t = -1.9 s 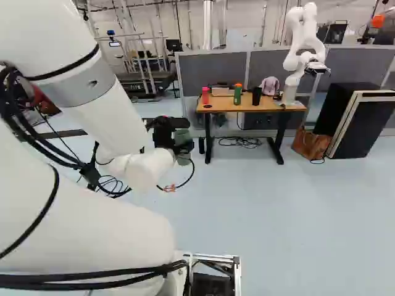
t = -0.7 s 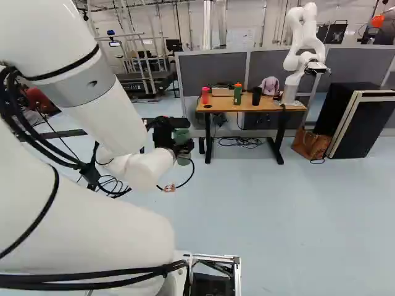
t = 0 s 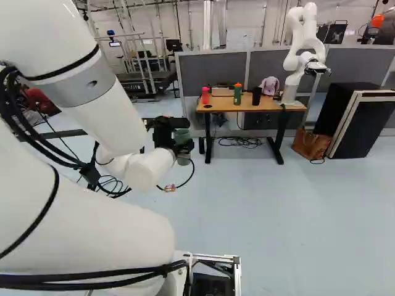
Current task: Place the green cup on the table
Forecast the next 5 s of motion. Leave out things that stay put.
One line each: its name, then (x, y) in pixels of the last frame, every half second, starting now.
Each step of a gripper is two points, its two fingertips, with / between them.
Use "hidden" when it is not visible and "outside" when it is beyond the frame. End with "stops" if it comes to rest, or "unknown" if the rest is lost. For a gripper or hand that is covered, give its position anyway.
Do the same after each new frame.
green cup: (183, 147) (183, 147) (183, 147) (183, 147) (183, 147) (183, 147) (185, 145) (188, 129) (192, 122) (195, 119) (198, 120)
left gripper: (193, 144)/(175, 142) (193, 144)/(175, 142) (193, 144)/(175, 142) (193, 144)/(175, 142) (193, 144)/(175, 142) (193, 144)/(175, 142) (194, 142)/(177, 139) (197, 126)/(181, 125) (200, 120)/(185, 118) (203, 117)/(189, 115) (206, 117)/(192, 115)
right gripper: (315, 76)/(325, 75) (315, 76)/(325, 75) (321, 81)/(332, 80) (334, 88)/(346, 87) (357, 101)/(371, 99) (385, 117)/(394, 114) outside outside outside outside outside

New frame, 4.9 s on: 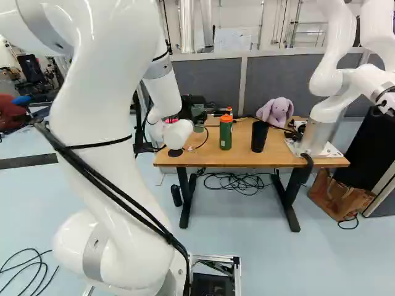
left gripper: (206, 117)/(192, 115) (207, 119)/(194, 118) (208, 122)/(196, 120) (210, 123)/(195, 121) (211, 123)/(193, 120) (213, 123)/(191, 120) (210, 120)/(186, 117) (206, 120)/(181, 117) (202, 122)/(175, 119) (201, 123)/(173, 120) (201, 127)/(172, 124)

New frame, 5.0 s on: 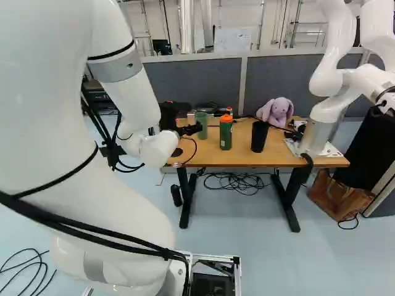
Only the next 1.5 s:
left gripper: (201, 127)/(172, 124) (200, 134)/(170, 131) (200, 141)/(168, 137) (200, 146)/(167, 141)

